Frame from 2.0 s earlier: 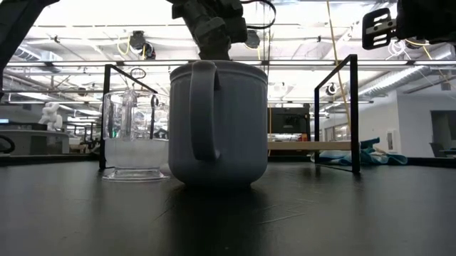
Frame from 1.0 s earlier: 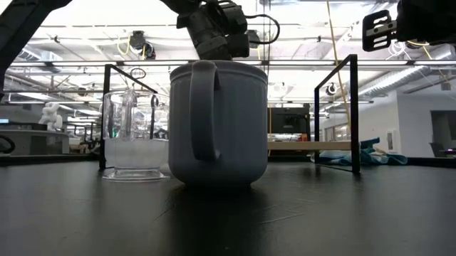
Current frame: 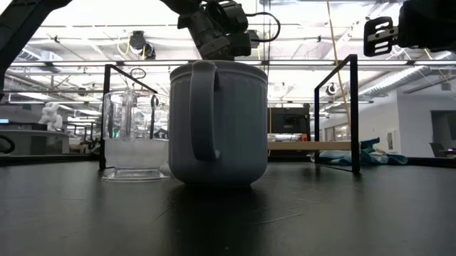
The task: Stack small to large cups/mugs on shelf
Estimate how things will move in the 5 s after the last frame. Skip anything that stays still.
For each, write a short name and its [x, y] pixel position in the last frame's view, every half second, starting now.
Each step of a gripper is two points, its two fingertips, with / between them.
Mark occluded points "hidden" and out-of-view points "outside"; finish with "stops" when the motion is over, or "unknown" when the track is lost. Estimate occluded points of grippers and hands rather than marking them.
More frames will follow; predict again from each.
yellow and white mug: hidden hidden hidden hidden [205, 88] [188, 92] [171, 96] [166, 101] [169, 104] [170, 109] [171, 113]
left gripper: [229, 115]/[231, 117] [229, 114]/[231, 116] [220, 98]/[222, 100] [211, 81]/[214, 83] [200, 69]/[203, 71] [184, 73]/[187, 75] [167, 77]/[170, 79] [162, 83]/[165, 85] [164, 86]/[166, 87] [165, 92]/[168, 93] [166, 95]/[169, 97]

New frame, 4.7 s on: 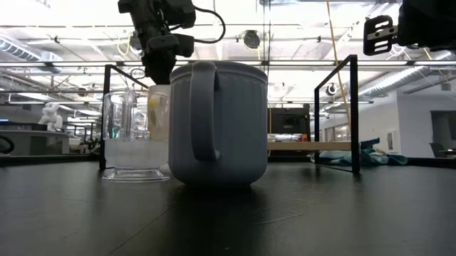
left gripper: [166, 95]/[169, 97] [166, 95]/[170, 97] [165, 93]/[172, 98] [158, 42]/[169, 50] outside outside [103, 14]/[73, 46] [108, 48]/[77, 71] [106, 60]/[81, 83] [104, 60]/[81, 84] [105, 68]/[81, 87]
right gripper: [399, 24]/[364, 38] [399, 24]/[364, 38] [399, 24]/[364, 38] [399, 22]/[364, 37] [399, 22]/[364, 37] [399, 22]/[364, 37] [399, 23]/[364, 38] [401, 30]/[366, 43] [398, 30]/[366, 46] [385, 13]/[356, 33] outside

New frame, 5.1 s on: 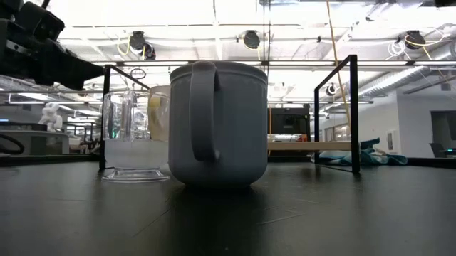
right gripper: outside outside [229, 37]/[250, 44] [224, 45]/[247, 58] [219, 54]/[245, 73] [221, 58]/[248, 78] [224, 67]/[251, 87] [230, 74]/[255, 94] [238, 81]/[259, 100] [247, 96]/[257, 107] [252, 100]/[256, 105]

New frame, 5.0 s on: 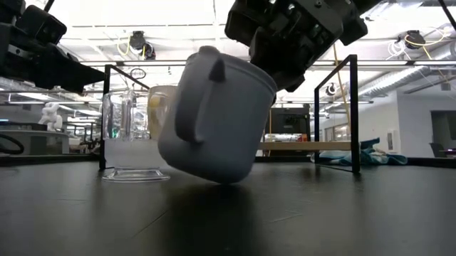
large gray mug: [217, 117] [250, 101] [258, 55] [269, 26] [306, 33] [319, 36] [288, 39] [263, 50] [248, 73] [247, 94] [247, 105]
right gripper: [252, 100]/[256, 105] [262, 75]/[266, 80] [275, 34]/[279, 39] [289, 9]/[293, 14] [324, 28]/[328, 32] [336, 33]/[341, 38] [304, 38]/[309, 42] [277, 48]/[282, 52] [261, 67]/[266, 71] [259, 83]/[263, 86] [259, 92]/[263, 95]

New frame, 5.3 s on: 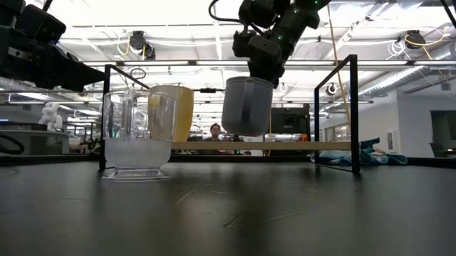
large gray mug: [248, 106] [245, 112] [246, 112] [242, 112] [238, 112] [241, 109] [245, 112] stops
right gripper: [260, 92]/[264, 95] [256, 97]/[260, 100] [256, 98]/[260, 101] [252, 97]/[256, 100] [247, 96]/[252, 100] [248, 100]/[253, 105] [246, 98]/[253, 103] [244, 94]/[253, 101] [240, 87]/[250, 85] [247, 56]/[258, 51] [281, 37]/[294, 32]

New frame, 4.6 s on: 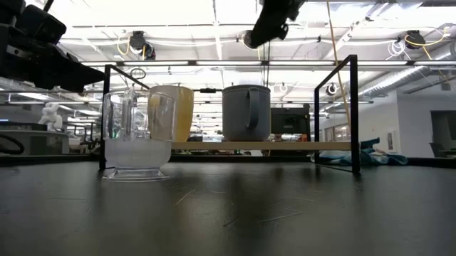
left gripper: [107, 75]/[81, 91] [107, 75]/[81, 91] [107, 74]/[82, 90] [107, 70]/[83, 86] [103, 63]/[82, 80] [92, 54]/[78, 74] [86, 49]/[76, 70] [86, 50]/[76, 70] [78, 33]/[76, 64] [83, 19]/[81, 48] [93, 5]/[89, 31]
right gripper: [251, 48]/[261, 43] [289, 34]/[302, 29] [323, 28]/[344, 29] [347, 36]/[375, 49] [358, 49]/[383, 66] [364, 60]/[384, 81] [368, 66]/[384, 90] stops

